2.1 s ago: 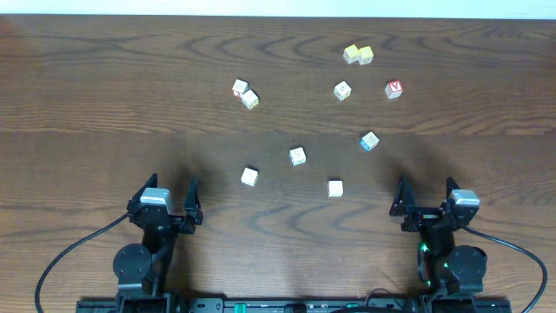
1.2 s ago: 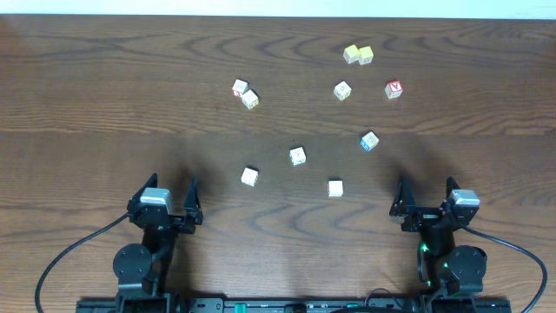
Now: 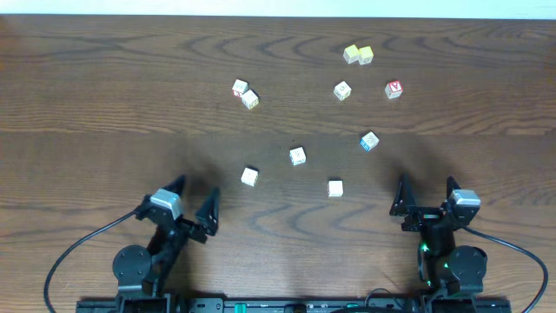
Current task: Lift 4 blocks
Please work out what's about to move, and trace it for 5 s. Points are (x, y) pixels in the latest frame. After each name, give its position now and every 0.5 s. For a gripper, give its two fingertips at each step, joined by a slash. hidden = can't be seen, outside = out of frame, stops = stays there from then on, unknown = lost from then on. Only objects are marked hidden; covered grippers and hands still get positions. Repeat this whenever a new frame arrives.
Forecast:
robot's left gripper: (187, 178)/(218, 189) (208, 179)/(234, 204) (180, 147)/(213, 152) (195, 167)/(230, 165) (213, 170)/(245, 167) (233, 173)/(262, 174) (240, 180)/(259, 181) (241, 186)/(253, 185) (231, 191)/(259, 188) (198, 152)/(227, 143) (220, 177)/(246, 171)
robot's right gripper: (403, 175)/(447, 178) (377, 191)/(398, 175) (373, 179)/(406, 172) (329, 168)/(369, 166) (318, 171)/(358, 175) (323, 172)/(364, 176) (324, 173)/(364, 177) (324, 173)/(365, 177) (324, 173)/(365, 177) (311, 172)/(351, 173) (301, 165)/(342, 165)

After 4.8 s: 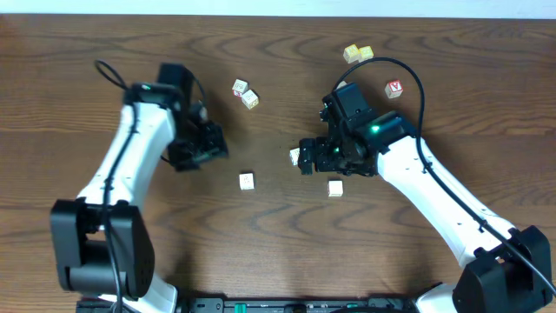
white letter A block: (247, 181) (247, 181) (248, 181) hidden hidden hidden hidden hidden (271, 182) stops
white picture block: (297, 156) (297, 156) (297, 156) (297, 156) (297, 156) (297, 156) hidden hidden hidden hidden (289, 181)
robot's left gripper: (200, 166)/(226, 157) (228, 179)/(254, 175) (238, 185)/(259, 183) (256, 183)/(268, 183) (266, 180)/(281, 180) (259, 185)/(279, 185) (215, 160)/(246, 150) (168, 169)/(199, 148) stops
robot's right gripper: (300, 163)/(340, 163) (305, 167)/(346, 167) (307, 168)/(349, 168) (309, 168)/(351, 167) (310, 168)/(352, 168) (310, 167)/(353, 167) (306, 168)/(348, 167) (295, 155)/(325, 148) (289, 162)/(311, 154) (298, 161)/(306, 158) (297, 184)/(306, 182)

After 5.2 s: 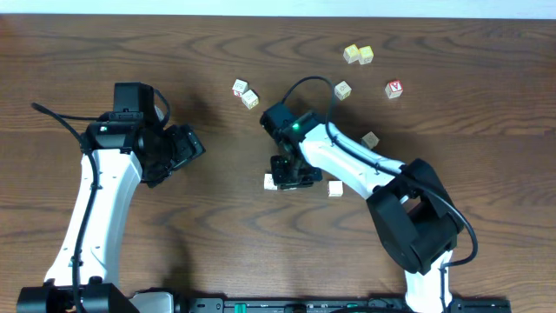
plain-looking white block: (335, 188) (335, 188) (335, 188) (335, 188) (335, 188) (332, 187) (328, 186) (322, 184) (308, 181) stops
robot's right gripper: (286, 186)/(296, 185) (282, 186)/(294, 185) (280, 188)/(297, 187) (295, 174)/(312, 172) (329, 189)/(352, 186) (325, 189)/(347, 188) (328, 194)/(342, 193) (315, 187)/(324, 187) (300, 182)/(309, 182) (297, 183)/(308, 183) (298, 185)/(313, 185)

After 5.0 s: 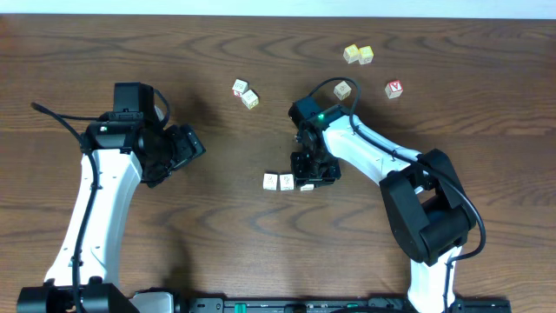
white block with blue side: hidden hidden (369, 141) (369, 141) hidden (358, 162) (349, 168) (336, 177) (326, 184) stops
robot's right gripper: (298, 185)/(313, 185) (301, 171)/(318, 171) (339, 140)/(369, 136) (358, 137)/(388, 128) (357, 152)/(376, 144) (360, 160)/(367, 159) (329, 185)/(338, 185) (319, 189)/(335, 188) (321, 187)/(343, 187) (357, 148)/(392, 150) (373, 148)/(416, 156)

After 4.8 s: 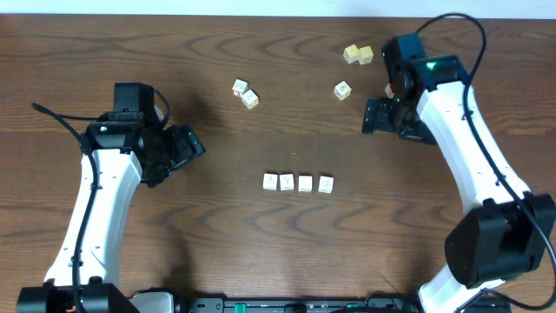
robot's left gripper: (168, 169)/(199, 148) (168, 169)/(199, 148) (168, 169)/(199, 148) (170, 171)/(201, 151) (201, 170)/(204, 169) (232, 174)/(233, 174) (243, 184)/(244, 184) (252, 184)/(253, 183) (252, 183)/(253, 183) (262, 184)/(263, 184) (264, 185)/(265, 185)
robot's right gripper: (374, 131)/(419, 139) (364, 166)/(403, 174) (366, 176)/(408, 188) (378, 185)/(378, 185) (351, 191)/(351, 191) (348, 190)/(348, 190) (344, 188)/(344, 188) (339, 191)/(339, 191) (334, 184)/(334, 184) stops

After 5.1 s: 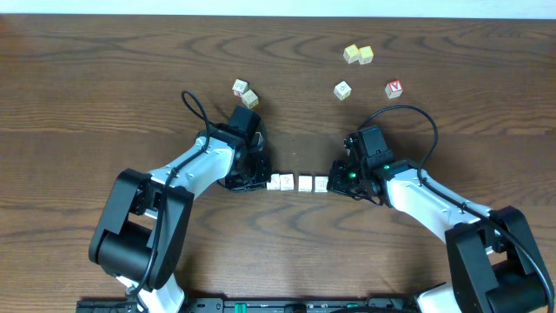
robot's left gripper: (264, 185)/(265, 185) (269, 188)/(270, 188) (269, 189)/(271, 189) (244, 187)/(245, 187) (219, 181)/(221, 180) stops
robot's right gripper: (329, 182)/(329, 182) (325, 181)/(325, 181) (326, 181)/(326, 181) (348, 191)/(348, 191) (314, 207)/(314, 207) (306, 204)/(306, 204) (305, 199)/(305, 199) (305, 196)/(305, 196) (310, 201)/(310, 201) (316, 203)/(316, 203) (322, 200)/(322, 200)

